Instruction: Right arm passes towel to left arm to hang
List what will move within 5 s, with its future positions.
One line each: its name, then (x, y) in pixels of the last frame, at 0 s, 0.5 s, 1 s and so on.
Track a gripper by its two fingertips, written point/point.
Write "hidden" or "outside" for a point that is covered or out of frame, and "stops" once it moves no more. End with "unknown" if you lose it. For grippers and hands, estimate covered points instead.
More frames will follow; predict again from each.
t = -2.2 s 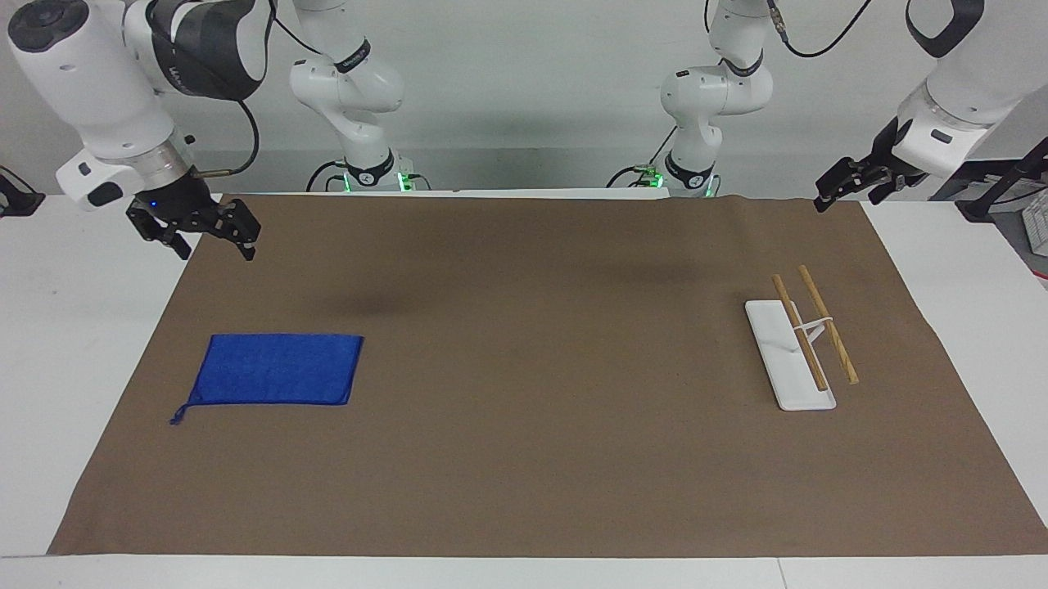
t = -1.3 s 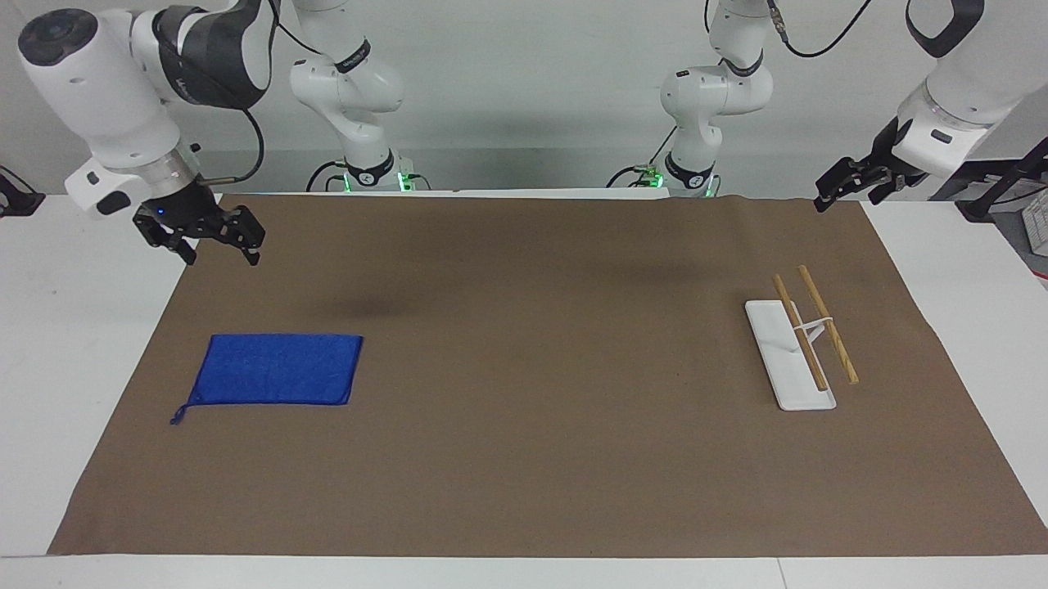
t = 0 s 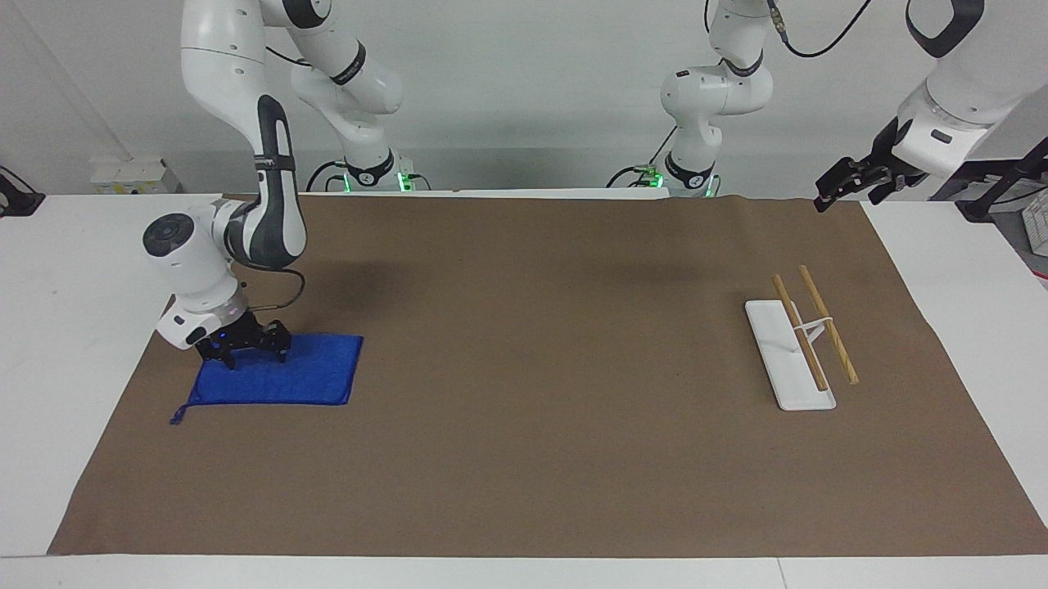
blue towel: (275, 370) (277, 368) (298, 363) (383, 333) (478, 299) (591, 268) (632, 253) stops
robot's left gripper: (822, 206)/(872, 199) (822, 206)/(872, 199) (822, 206)/(872, 199) (822, 206)/(872, 199) (827, 220)/(870, 203) (782, 272)/(784, 233) (723, 274)/(707, 233) (695, 270)/(677, 230) (672, 274)/(657, 240) (663, 268)/(659, 259) (664, 266)/(663, 265)
robot's right gripper: (236, 371)/(283, 364) (254, 375)/(273, 372) (277, 361)/(283, 360) (349, 324)/(354, 325) (468, 289)/(473, 291) (577, 254)/(581, 257) (619, 240)/(622, 243) stops

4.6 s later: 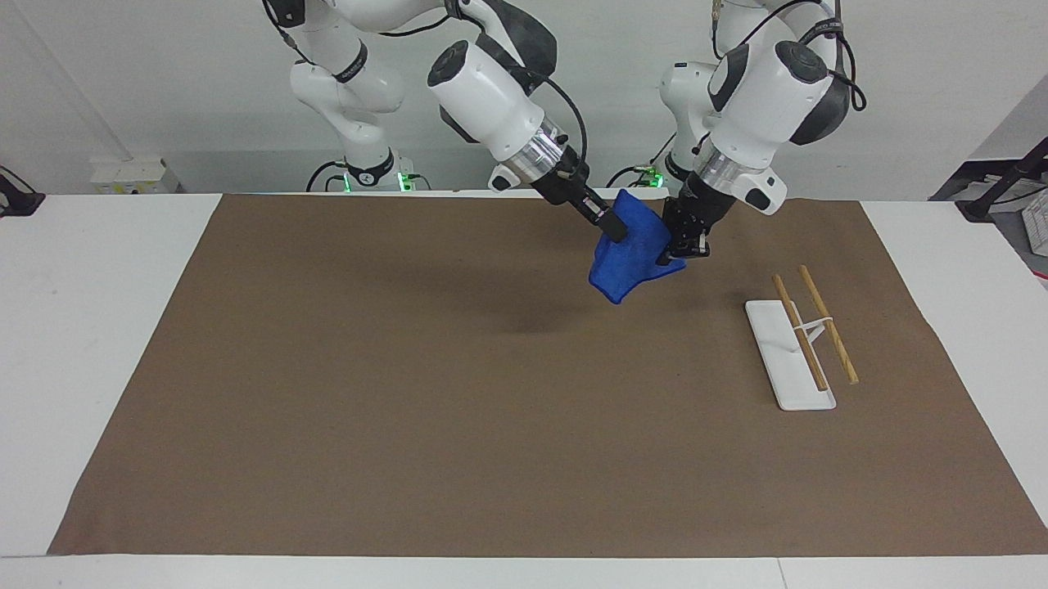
blue towel: (634, 250) (634, 250) (632, 273) (698, 303) (769, 317) (802, 325) (825, 330) (840, 330) (827, 335) (820, 337) (811, 341)
robot's left gripper: (662, 264)/(661, 263) (664, 266)/(663, 265) (666, 269)/(666, 268) (724, 289)/(724, 288) (793, 299)/(793, 298) (837, 311)/(837, 310) (874, 317)/(874, 316) (901, 316)/(901, 315) (883, 319)/(883, 318) (869, 319)/(869, 317) (884, 320)/(881, 303)
robot's right gripper: (621, 239)/(624, 242) (621, 239)/(624, 242) (608, 230)/(631, 244) (543, 256)/(586, 260) (375, 292)/(427, 293) (264, 288)/(323, 291) (199, 265)/(262, 266) (186, 265)/(250, 264) (186, 261)/(250, 259) stops

